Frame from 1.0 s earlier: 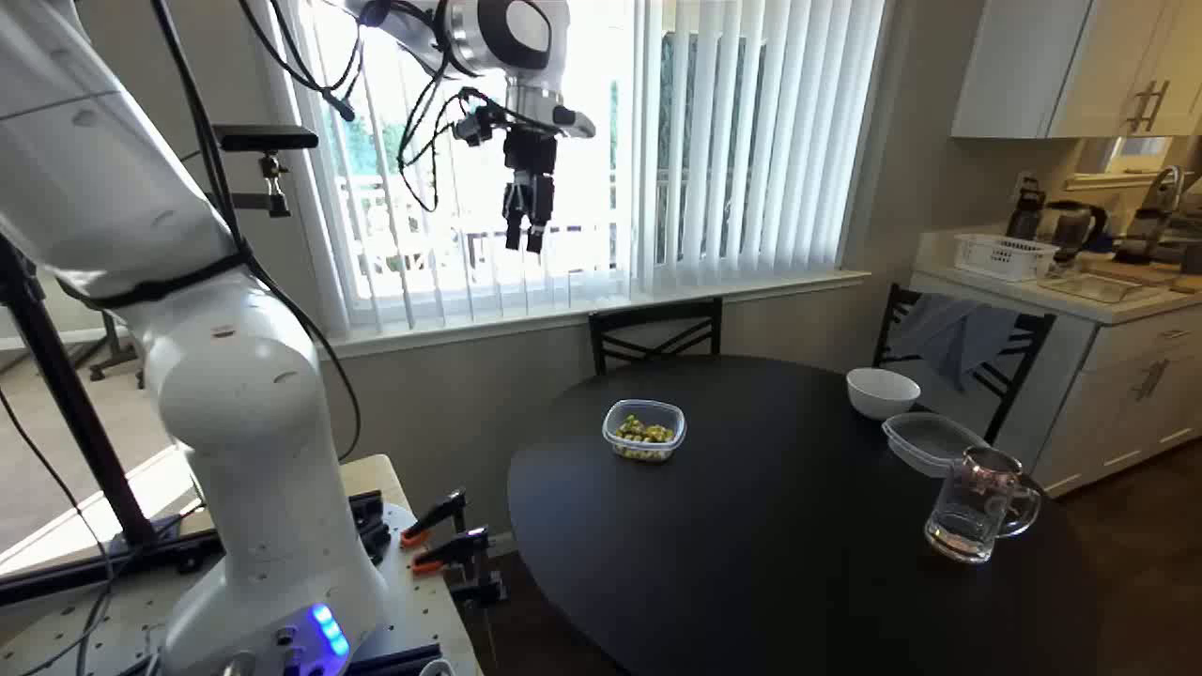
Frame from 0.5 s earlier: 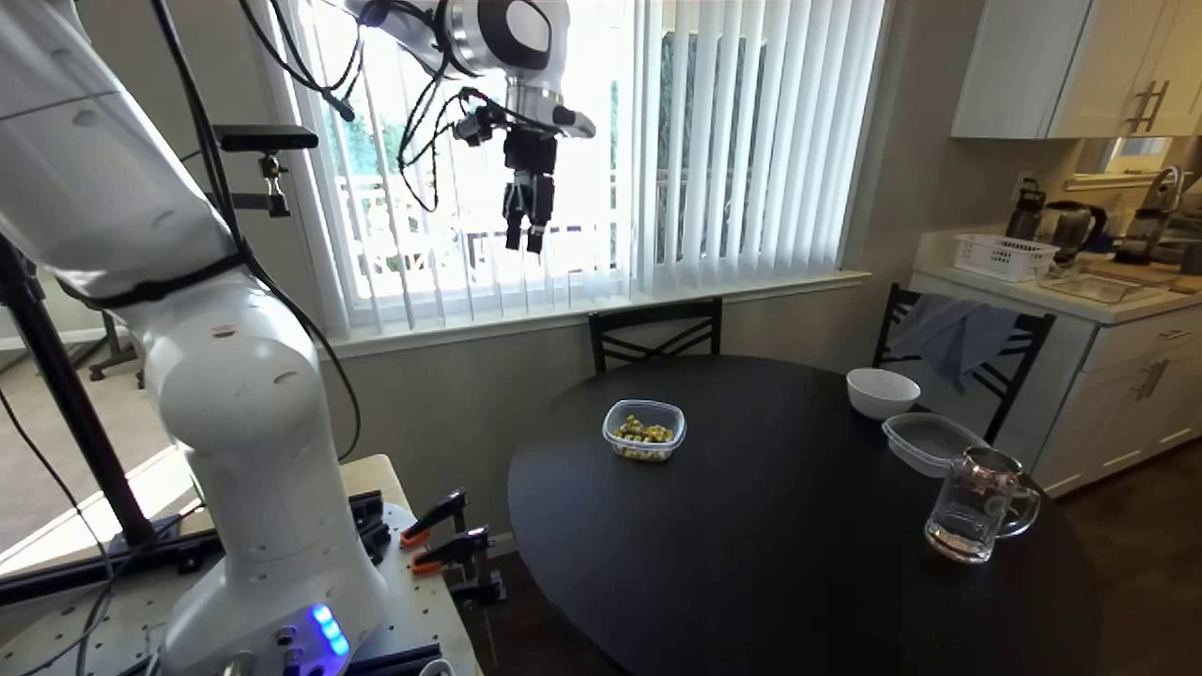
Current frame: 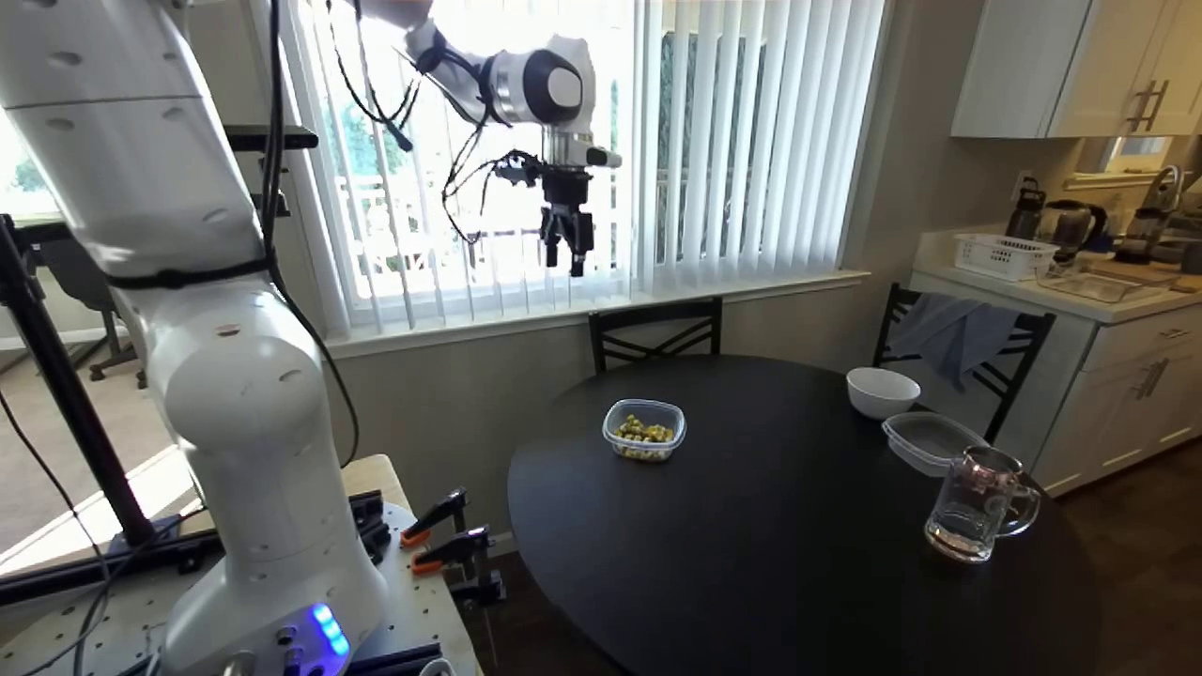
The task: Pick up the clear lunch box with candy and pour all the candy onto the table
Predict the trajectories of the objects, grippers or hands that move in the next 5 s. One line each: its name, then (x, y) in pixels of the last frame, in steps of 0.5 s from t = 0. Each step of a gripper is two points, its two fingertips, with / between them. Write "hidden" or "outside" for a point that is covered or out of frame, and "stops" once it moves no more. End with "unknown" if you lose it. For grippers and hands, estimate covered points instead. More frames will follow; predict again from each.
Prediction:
gripper: (575, 276)/(554, 267) (609, 314)/(586, 300) (617, 320)/(595, 306) (619, 320)/(596, 307) (637, 364)/(618, 348) (645, 394)/(631, 375) (637, 402)/(627, 386) (640, 411)/(633, 395) (638, 422)/(632, 410) (637, 409)/(635, 405) (634, 402)/(634, 401)

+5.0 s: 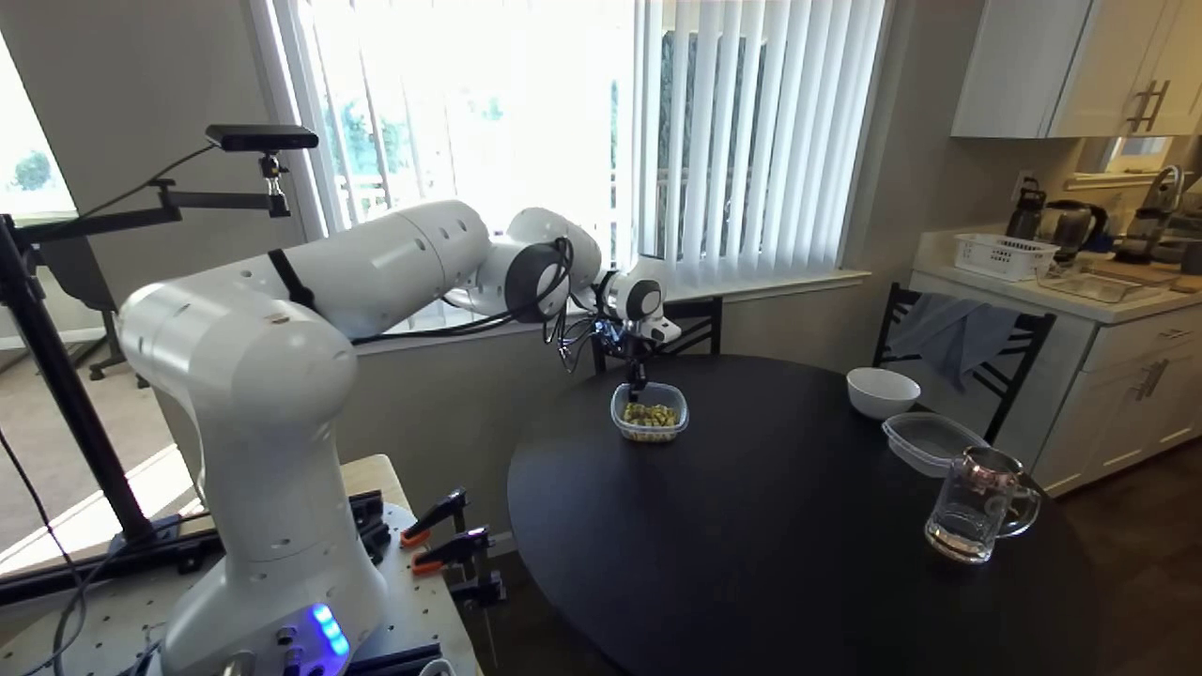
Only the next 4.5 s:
clear plastic lunch box: (650, 411) (646, 380) (655, 381) (636, 391) (602, 379) (593, 387) (592, 383) (590, 380) (587, 366) hidden
gold-wrapped candies: (650, 419) (645, 387) (654, 389) (634, 399) (599, 393) (597, 411) (618, 433) (640, 456) (644, 463) (646, 465)
gripper: (634, 402)/(634, 401) (626, 367)/(625, 366) (630, 363)/(629, 362) (612, 371)/(610, 369) (579, 349)/(578, 347) (582, 352)/(581, 350) (589, 352)/(589, 350) (593, 338)/(593, 336) (590, 320)/(590, 318) (604, 312)/(605, 310)

